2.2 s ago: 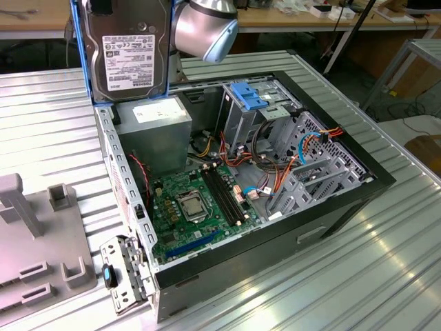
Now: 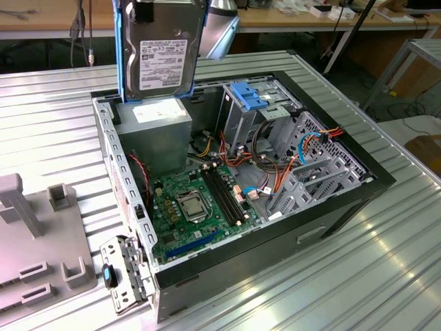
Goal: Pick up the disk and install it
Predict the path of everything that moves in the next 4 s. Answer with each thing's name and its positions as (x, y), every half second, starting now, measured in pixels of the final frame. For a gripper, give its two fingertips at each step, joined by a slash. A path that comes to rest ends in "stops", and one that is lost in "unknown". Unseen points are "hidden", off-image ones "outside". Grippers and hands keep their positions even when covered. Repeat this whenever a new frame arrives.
hard disk in blue caddy: (161, 48) (173, 51) (182, 55) (189, 60) (197, 65) (204, 69) (211, 74) (215, 76) (217, 77)
gripper: (145, 12)/(152, 24) (159, 15)/(166, 26) (162, 21)/(170, 32) (170, 27)/(179, 39) (187, 32)/(195, 43) (192, 40)/(201, 52) (197, 45)/(206, 58) (200, 46)/(210, 59) (201, 46)/(210, 59)

